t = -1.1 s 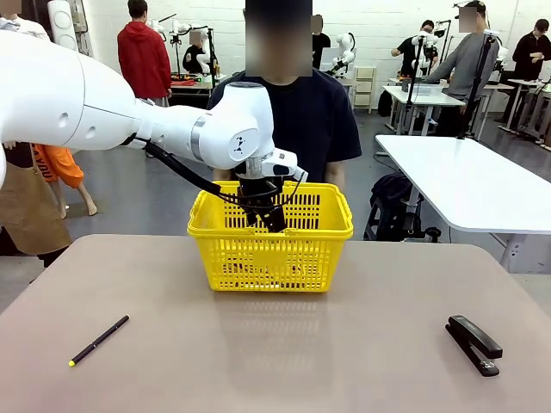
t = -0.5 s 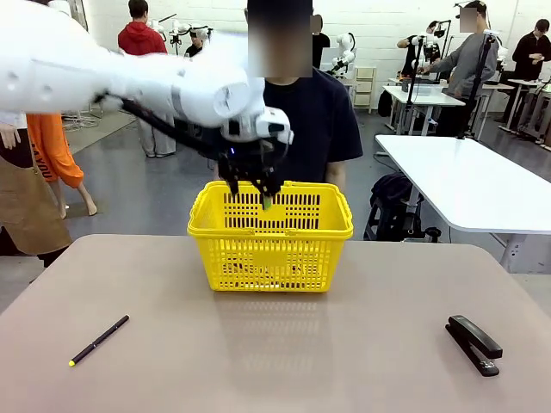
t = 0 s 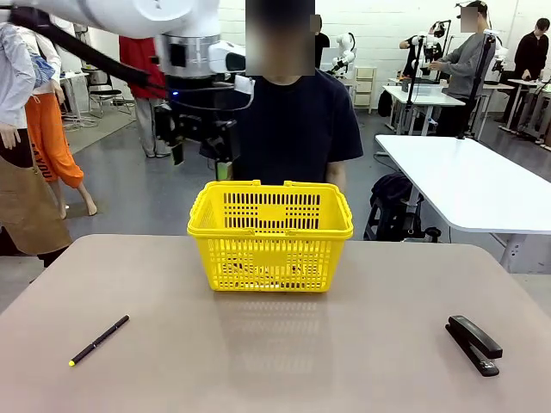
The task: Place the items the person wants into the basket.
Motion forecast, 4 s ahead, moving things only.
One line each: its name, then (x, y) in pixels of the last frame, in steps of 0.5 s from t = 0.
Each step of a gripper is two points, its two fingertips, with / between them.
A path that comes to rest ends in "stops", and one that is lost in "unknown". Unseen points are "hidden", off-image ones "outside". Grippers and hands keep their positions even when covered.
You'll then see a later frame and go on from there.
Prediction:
robot's left gripper: (219, 179)/(180, 165) (173, 199)/(134, 187) (173, 202)/(135, 190) (173, 200)/(135, 189) (67, 139)/(70, 152) outside outside outside outside

